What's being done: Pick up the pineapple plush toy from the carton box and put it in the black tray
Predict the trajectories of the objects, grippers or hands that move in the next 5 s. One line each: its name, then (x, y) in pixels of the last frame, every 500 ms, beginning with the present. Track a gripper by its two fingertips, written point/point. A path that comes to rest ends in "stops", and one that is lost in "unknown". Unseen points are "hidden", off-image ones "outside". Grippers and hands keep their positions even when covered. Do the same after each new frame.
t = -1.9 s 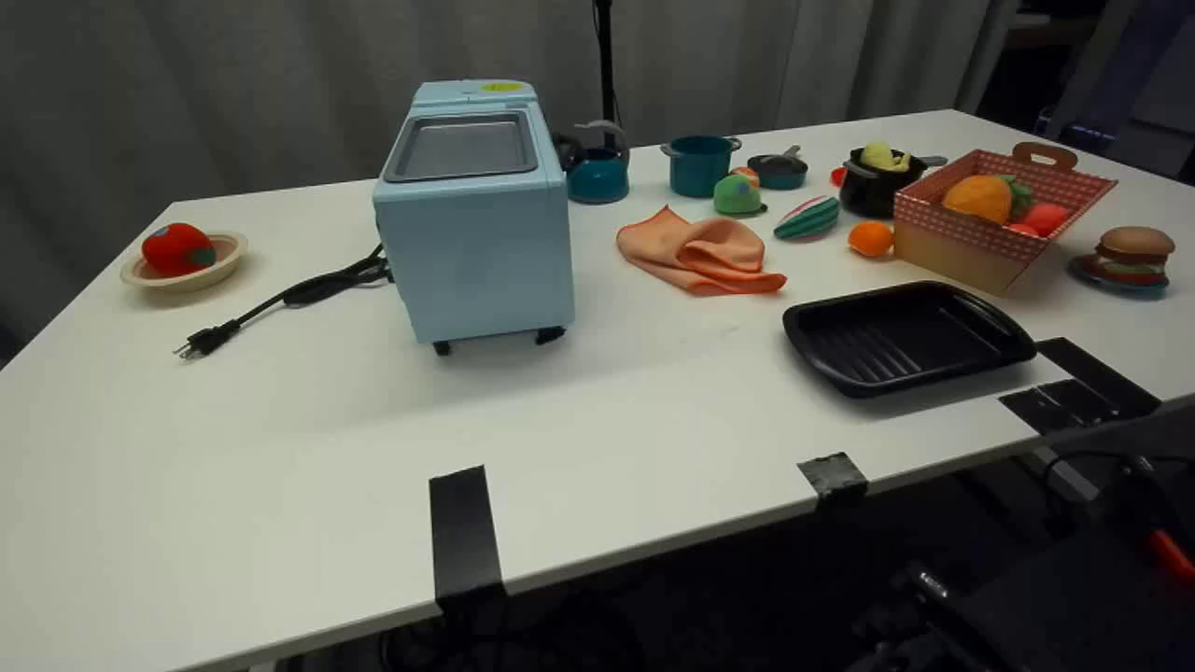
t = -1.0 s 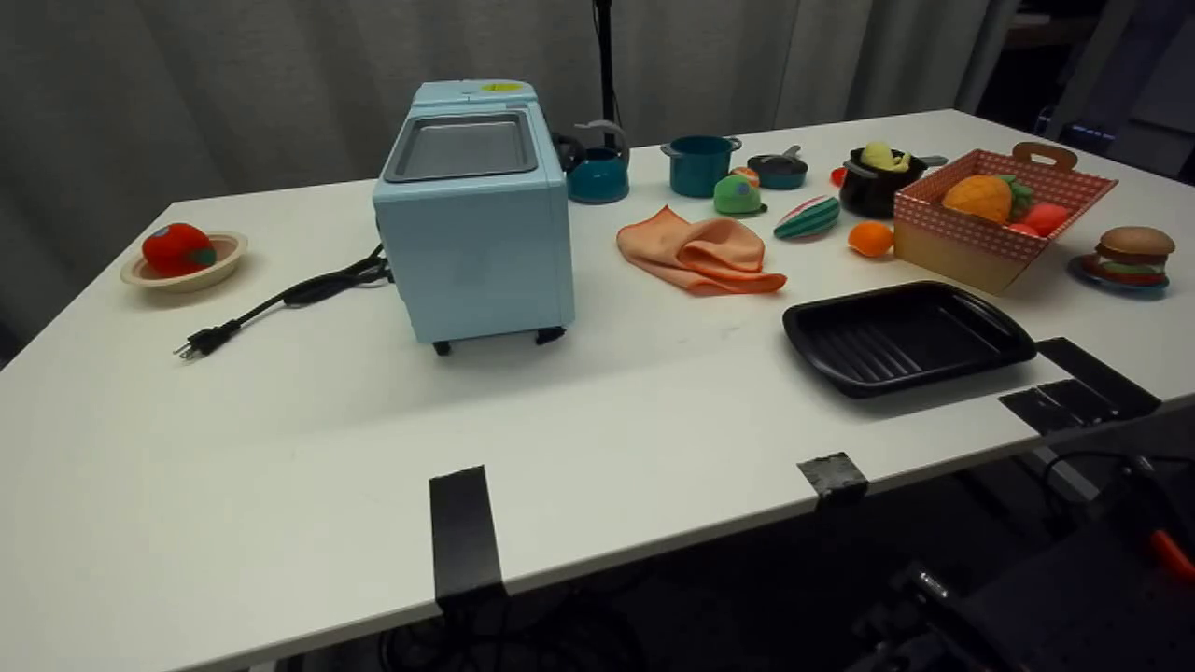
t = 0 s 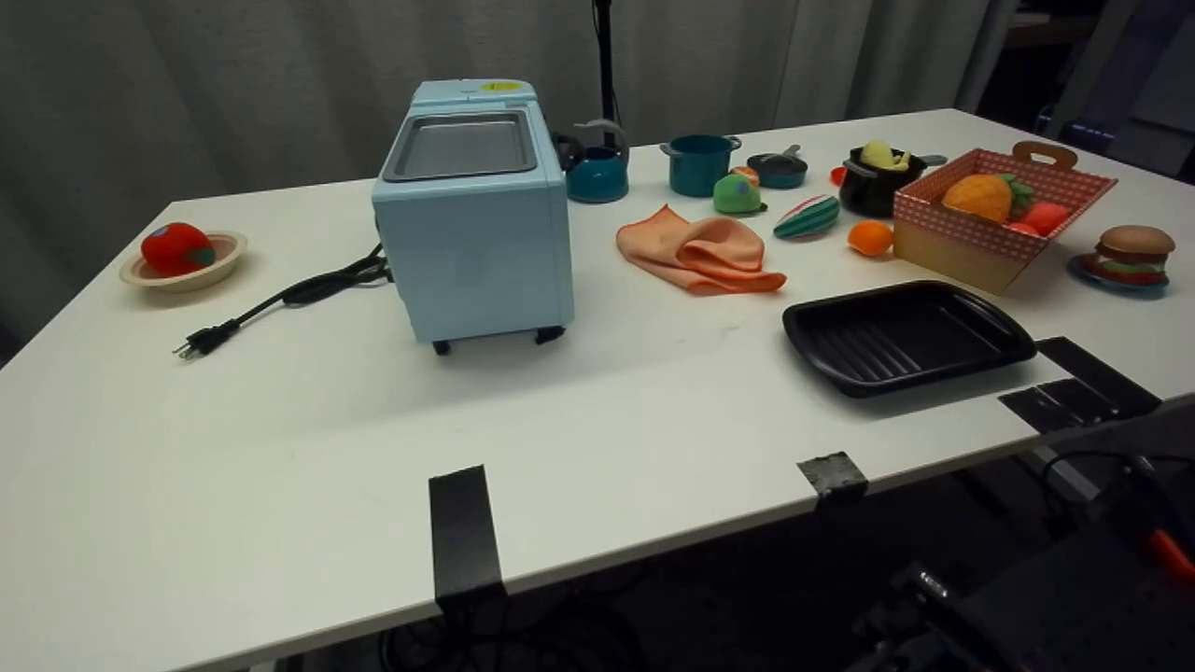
black robot gripper: outside outside outside outside outside (950, 99)/(1042, 101) (938, 146)/(1020, 149) (939, 174)/(1009, 185) (947, 175)/(1018, 185) (957, 158)/(1040, 162) (964, 170)/(1048, 175)

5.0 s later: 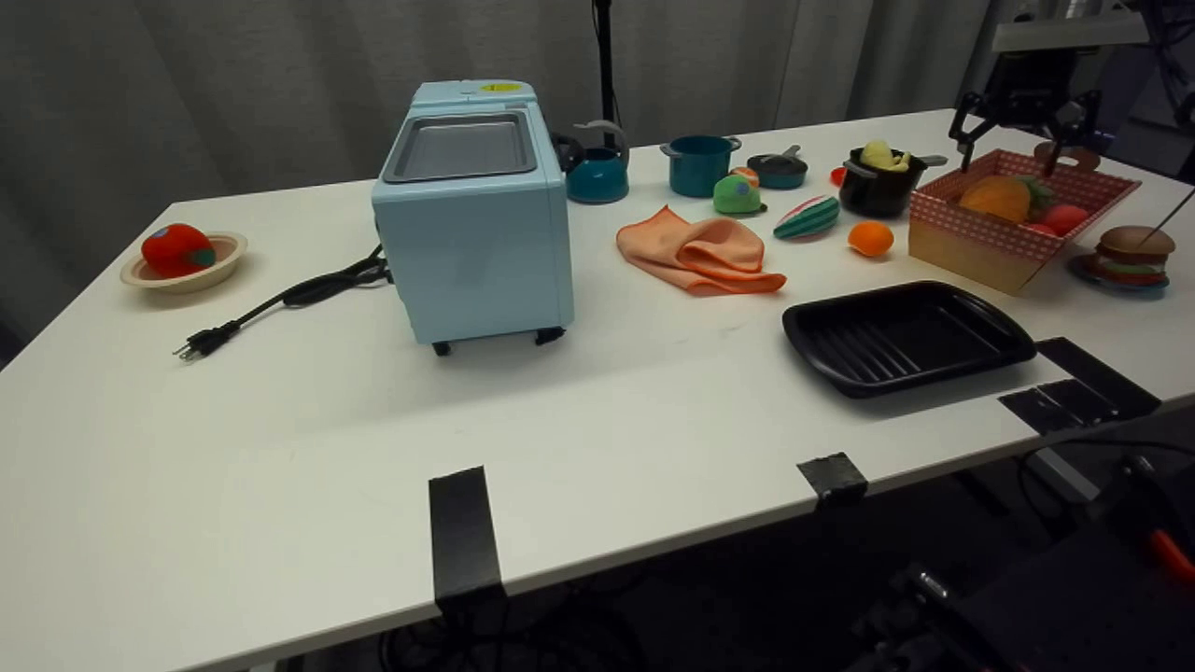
pineapple plush toy: (1003, 203) (997, 202) (999, 200) (1011, 197) (1021, 170) (1033, 90) (1006, 35) (951, 44) (930, 101) (931, 171) (932, 241)
black robot gripper: (964, 170)/(1048, 175) (955, 194)/(1035, 200) (958, 197)/(1029, 204) (978, 189)/(1019, 194) (1002, 153)/(1025, 157) (1025, 64)/(1047, 67) (1000, 14)/(1020, 14) (949, 29)/(966, 19) (930, 92)/(947, 76) (932, 165)/(951, 149) (935, 238)/(955, 221)

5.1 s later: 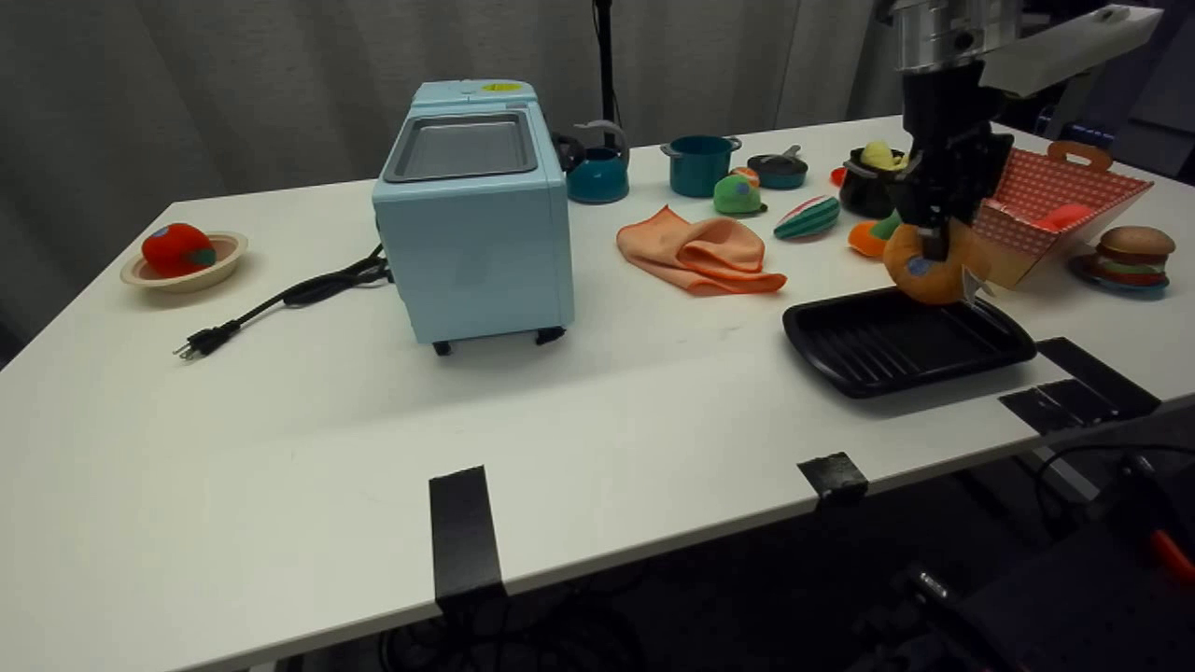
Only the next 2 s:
pineapple plush toy: (932, 259) (933, 309) stops
black robot gripper: (935, 258)/(956, 241) (919, 232)/(974, 202) (914, 153)/(987, 121) (948, 62)/(1024, 35) (977, 13)/(1053, 0)

